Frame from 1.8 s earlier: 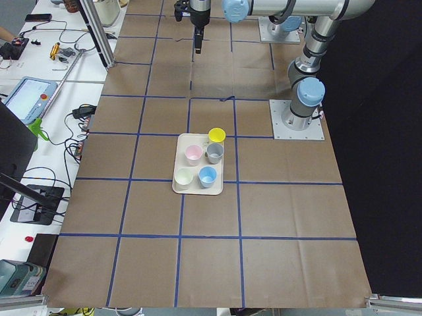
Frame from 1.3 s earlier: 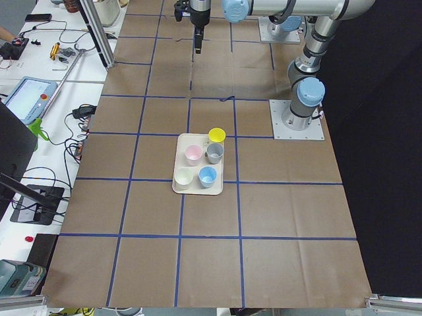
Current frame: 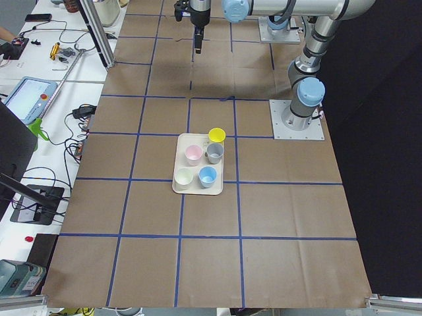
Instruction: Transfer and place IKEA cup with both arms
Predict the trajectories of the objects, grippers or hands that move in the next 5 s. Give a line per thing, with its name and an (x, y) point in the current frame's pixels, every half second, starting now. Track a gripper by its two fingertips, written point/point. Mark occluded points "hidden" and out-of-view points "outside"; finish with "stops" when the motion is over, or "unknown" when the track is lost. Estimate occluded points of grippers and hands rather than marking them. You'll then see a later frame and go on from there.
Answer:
robot's left gripper: (198, 54)/(200, 40) (198, 54)/(200, 40) (198, 54)/(200, 40) (198, 54)/(200, 40) (198, 54)/(200, 40) (198, 54)/(200, 40) (198, 54)/(200, 40) (199, 54)/(200, 40) (203, 53)/(204, 38) (208, 49)/(207, 31) (210, 53)/(209, 32)

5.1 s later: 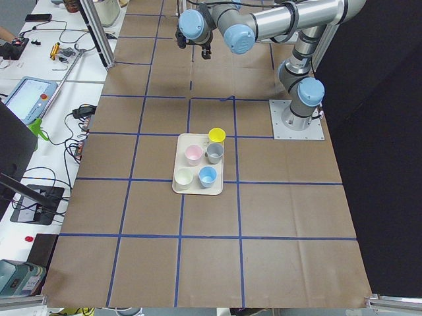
light blue plastic cup: hidden hidden hidden hidden hidden hidden hidden hidden hidden (200, 72) (194, 91)
robot's left gripper: (210, 52)/(209, 31) (206, 40)/(205, 19) (200, 26)/(199, 4) (199, 6)/outside outside outside outside outside (203, 0)/outside (203, 45)/(203, 44) (194, 86)/(194, 86)
robot's right gripper: outside outside outside/(203, 2) outside/(205, 2) outside/(205, 2) outside/(205, 2) outside/(205, 2) outside/(204, 2) outside outside outside

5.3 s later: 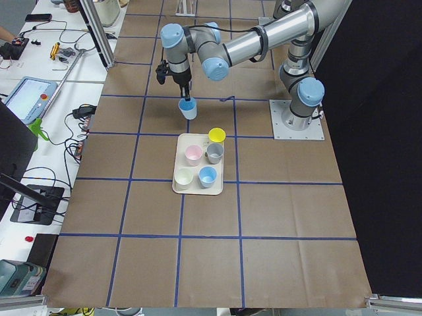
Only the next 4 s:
light blue plastic cup: (188, 109) (189, 119) (191, 129) (192, 138) stops
robot's left gripper: (188, 101)/(188, 100) (188, 123)/(188, 122) (192, 129)/(192, 129) (192, 131)/(192, 129) (189, 129)/(189, 117) (188, 97)/(189, 84) (194, 59)/(196, 47) (196, 50)/(199, 37) (198, 49)/(200, 36)

